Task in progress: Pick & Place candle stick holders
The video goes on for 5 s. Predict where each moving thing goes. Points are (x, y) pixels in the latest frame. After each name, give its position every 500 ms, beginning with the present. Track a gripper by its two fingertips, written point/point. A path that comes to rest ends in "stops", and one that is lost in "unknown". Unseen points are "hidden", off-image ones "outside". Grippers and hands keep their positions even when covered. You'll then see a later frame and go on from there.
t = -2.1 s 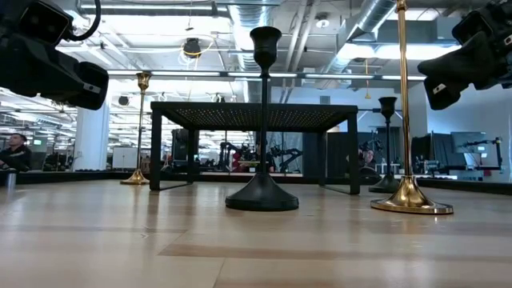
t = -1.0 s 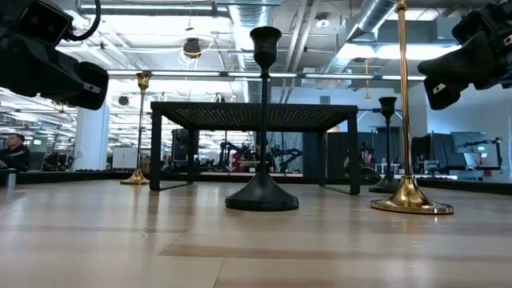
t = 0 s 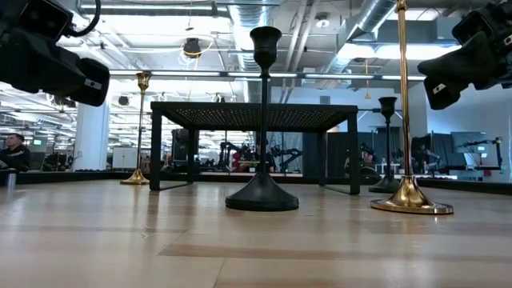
robot's left gripper: (95, 40)/(94, 40) (148, 31)/(148, 31) (148, 32)/(148, 32) (148, 32)/(148, 31) (148, 32)/(148, 31) (150, 39)/(150, 38) outside outside outside outside (129, 17)/(129, 17)
robot's right gripper: (418, 69)/(418, 69) (415, 70)/(415, 70) (413, 64)/(413, 64) (413, 63)/(413, 63) (413, 63)/(413, 63) (414, 62)/(414, 62) (413, 62)/(413, 62) (409, 64)/(409, 64) stops

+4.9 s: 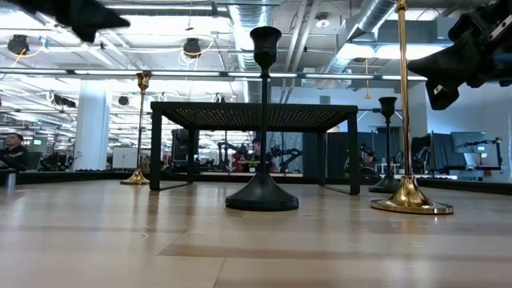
robot's left gripper: (132, 12)/(132, 12) (133, 32)/(133, 32) (143, 55)/(143, 55) (132, 66)/(133, 66) (125, 65)/(132, 64) (119, 95)/(136, 92) (126, 98)/(144, 94) (134, 96)/(152, 95) (142, 96)/(160, 94) (151, 101)/(164, 98) (156, 100)/(159, 99)

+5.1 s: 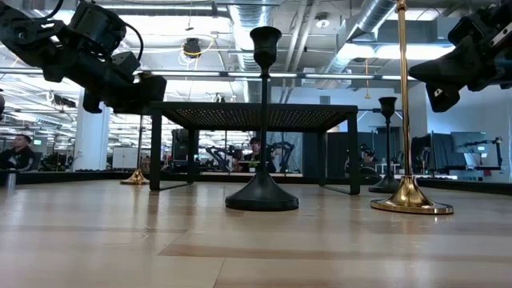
gold candlestick holder: (141, 130) (142, 126) (144, 123) (165, 88) (187, 53) (207, 29) (219, 44) (232, 60) (234, 64) stops
robot's left gripper: (156, 99)/(158, 99) (166, 99)/(167, 99) (163, 89)/(163, 89) (163, 34)/(163, 34) outside outside (236, 18)/(236, 18) (240, 26)/(240, 26) (243, 33)/(244, 32) (242, 33)/(245, 31) (238, 34)/(247, 28)

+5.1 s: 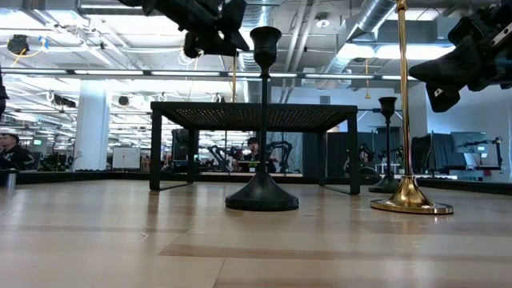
gold candlestick holder: (406, 101) (406, 101) (406, 101) (406, 101) (406, 101) (406, 101) (406, 101) (406, 101) (406, 101) (406, 101) (410, 76)
robot's left gripper: (236, 30)/(245, 24) (218, 1)/outside outside outside outside outside stops
robot's right gripper: (409, 74)/(409, 74) (409, 75)/(409, 75) (409, 74)/(409, 74) (409, 74)/(409, 74) (424, 64)/(424, 64) (420, 53)/(411, 60) (438, 27)/(410, 49) (417, 42)/(394, 61) (408, 26)/(379, 52) (396, 30)/(382, 42) (381, 16)/(380, 17)

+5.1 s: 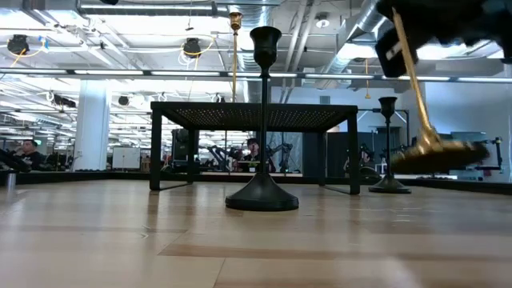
gold candlestick holder: (411, 70) (365, 10) (315, 7) (289, 28) (281, 58) (282, 61) (282, 63) stops
robot's right gripper: (377, 2)/(376, 3) outside outside (279, 9)/(279, 9) (274, 39)/(274, 39) (277, 45)/(277, 45) (271, 54)/(271, 54) (272, 60)/(275, 66) (298, 17)/(301, 29) outside outside

